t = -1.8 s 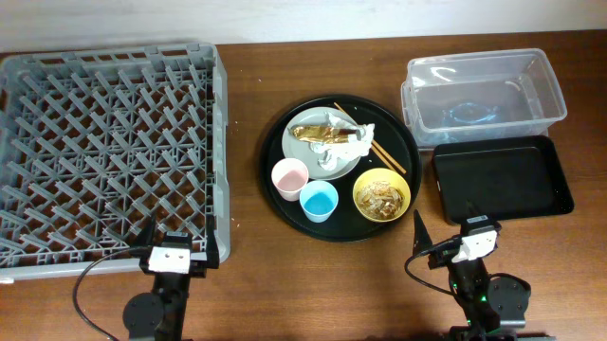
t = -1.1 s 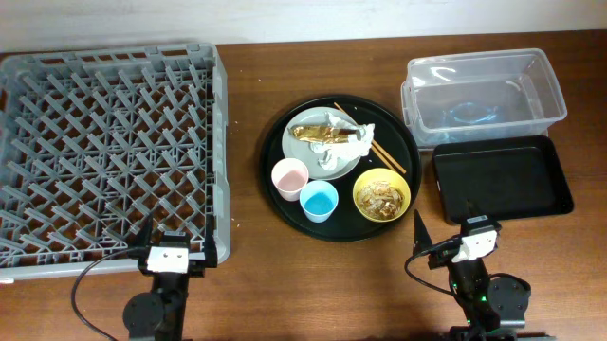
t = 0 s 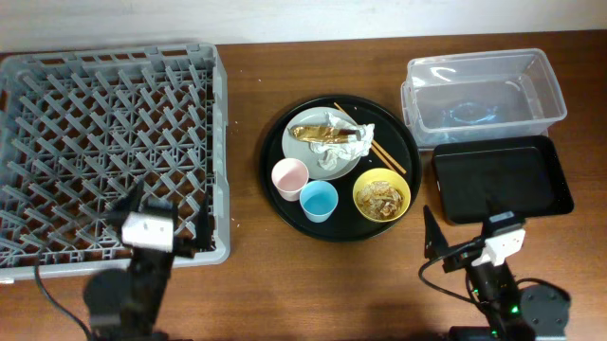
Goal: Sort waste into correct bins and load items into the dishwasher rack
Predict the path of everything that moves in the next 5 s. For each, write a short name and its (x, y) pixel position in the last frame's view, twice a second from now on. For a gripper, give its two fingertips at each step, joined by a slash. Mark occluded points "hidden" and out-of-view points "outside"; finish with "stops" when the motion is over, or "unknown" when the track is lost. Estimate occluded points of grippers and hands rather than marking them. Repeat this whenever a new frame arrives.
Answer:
gold foil wrapper: (322, 134) (322, 134) (322, 134) (322, 134) (323, 138) (334, 140) (381, 114) (429, 87) (445, 85) (441, 101) (440, 104)
crumpled white napkin: (343, 143) (343, 143) (343, 143) (343, 143) (341, 145) (349, 141) (396, 116) (444, 91) (463, 90) (462, 107) (462, 110)
robot's left gripper: (143, 183)/(203, 192) (153, 121)/(207, 131) (138, 141)/(189, 140) (113, 150)/(164, 141) (115, 156)/(166, 147) stops
robot's right gripper: (428, 206)/(482, 190) (425, 150)/(477, 134) (310, 101)/(345, 92) (309, 114)/(347, 132) (322, 129)/(351, 149) (335, 144)/(336, 144) (366, 84)/(366, 84) (477, 56)/(477, 56) (445, 78)/(472, 91) (437, 57)/(479, 73) (363, 130)/(399, 131)

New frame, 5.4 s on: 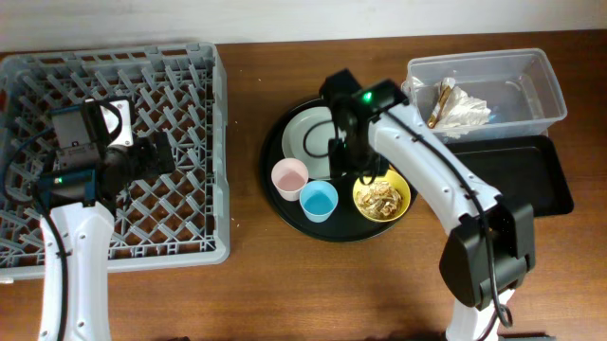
yellow bowl: (381, 195) (382, 195) (390, 193) (414, 186) (452, 170) (460, 163) (469, 155) (461, 156) (453, 156) (429, 171) (389, 201)
brown and white food scraps: (380, 200) (381, 200) (389, 198) (414, 191) (455, 181) (469, 185) (483, 189) stops
pair of wooden chopsticks: hidden (371, 141) hidden hidden (380, 153) stops
robot's right gripper: (340, 175)/(365, 174) (355, 203)/(364, 203) (360, 202)/(360, 201) (379, 177)/(380, 177) (454, 144)/(455, 144) (474, 156)/(474, 156) (475, 154)/(475, 154) (503, 160)/(503, 160) (478, 159)/(478, 159) (384, 177)/(384, 177) (365, 200)/(367, 200)

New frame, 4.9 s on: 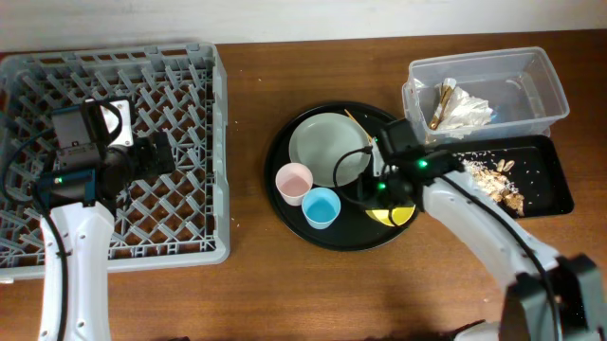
blue cup: (322, 207) (322, 207) (322, 207) (322, 207) (322, 208) (323, 208) (322, 210) (327, 187) (327, 152) (319, 153) (299, 148)
robot's left gripper: (116, 156)/(167, 147) (116, 156)/(167, 147) (116, 156)/(167, 147) (125, 156)/(175, 148) (139, 155)/(186, 146) (140, 157)/(187, 147) (141, 160)/(188, 150) (162, 157)/(204, 149) (213, 145)/(233, 145) (232, 139)/(229, 134) (235, 141)/(229, 132)
robot's right gripper: (366, 197)/(366, 197) (352, 192)/(375, 192) (333, 174)/(376, 174) (320, 183)/(357, 177) (329, 193)/(343, 191) (332, 193)/(343, 191) (336, 208)/(337, 207) (342, 200)/(342, 200) (351, 152)/(351, 151) (345, 149)/(345, 149) (317, 136)/(317, 136)

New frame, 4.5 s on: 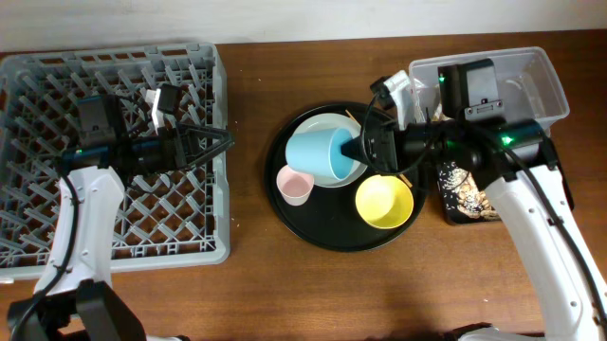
blue cup: (319, 153) (299, 148) (286, 142) (278, 140) (268, 140) (266, 138) (264, 136) (261, 132) (251, 129) (244, 127) (215, 106)
robot's left gripper: (232, 139)/(229, 134) (235, 141)/(229, 132) (246, 149)/(239, 128) (246, 149)/(238, 127) (245, 148)/(237, 126) (238, 143)/(229, 123) (240, 131)/(232, 114) (253, 133)/(247, 118) (259, 134)/(255, 120) (259, 133)/(255, 122) (225, 101)/(222, 102)
robot's right gripper: (345, 149)/(345, 149) (317, 136)/(317, 136) (312, 140)/(312, 140) (300, 135)/(300, 135) (288, 139)/(288, 139) (290, 139)/(290, 139) (287, 133)/(287, 133) (286, 127)/(286, 127) (265, 125)/(265, 125) (260, 134)/(268, 126) (322, 104)/(334, 104)

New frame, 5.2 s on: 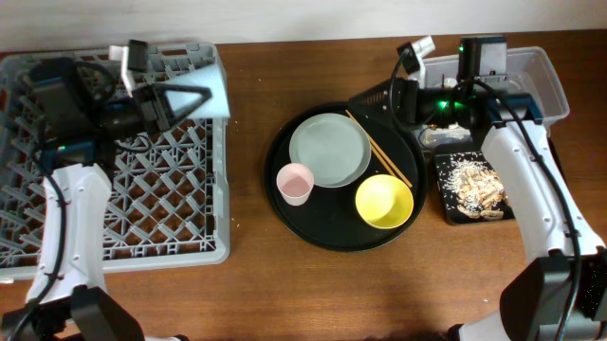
blue cup: (197, 93) (177, 145) (184, 186) (191, 202) (192, 205) stops
pink cup: (295, 184) (295, 184) (295, 184) (295, 184) (295, 184) (295, 184) (298, 183) (296, 183) (313, 148) (303, 138) (293, 131)
robot's left gripper: (205, 91)/(207, 92) (160, 158)/(183, 142) (165, 185)/(199, 182) (175, 198)/(207, 196) (170, 199)/(216, 196) (171, 156)/(219, 150) (186, 143)/(232, 135) (187, 143)/(233, 135) (208, 137)/(252, 127) (242, 115)/(260, 103) (255, 104)/(258, 100)
robot's right gripper: (352, 105)/(364, 111) (360, 124)/(388, 132) (368, 135)/(400, 142) (369, 139)/(402, 146) (361, 144)/(395, 148) (324, 158)/(349, 155) (309, 179)/(321, 178) (314, 178)/(314, 178) (337, 141)/(338, 142) (322, 135)/(322, 135) (314, 127)/(314, 127)

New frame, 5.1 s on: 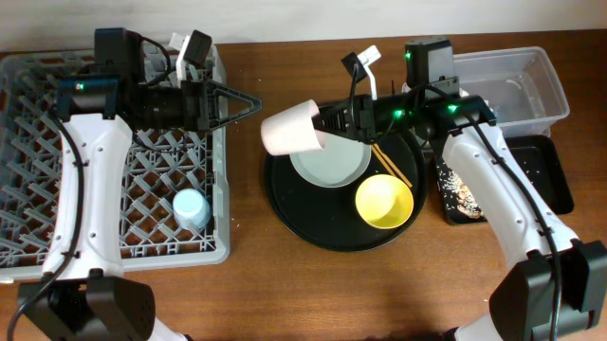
pink cup: (292, 129) (293, 104) (274, 102) (271, 106) (269, 108) (245, 99) (197, 119) (184, 149) (195, 155) stops
robot's left gripper: (256, 103)/(259, 101) (273, 106)/(275, 110) (288, 111)/(290, 117) (285, 106)/(288, 114) (279, 103)/(281, 109) (261, 95)/(263, 100) (177, 117)/(206, 116) (169, 148)/(198, 146) (164, 148)/(209, 146) (161, 126)/(208, 122) (169, 122)/(219, 120)
robot's right gripper: (313, 123)/(313, 123) (311, 100)/(312, 100) (293, 98)/(293, 98) (290, 108)/(290, 108) (288, 110)/(288, 110) (298, 105)/(303, 105) (344, 122)/(358, 130) (352, 132)/(371, 139) (353, 134)/(373, 141) (353, 138)/(373, 144) (378, 147)/(403, 151)

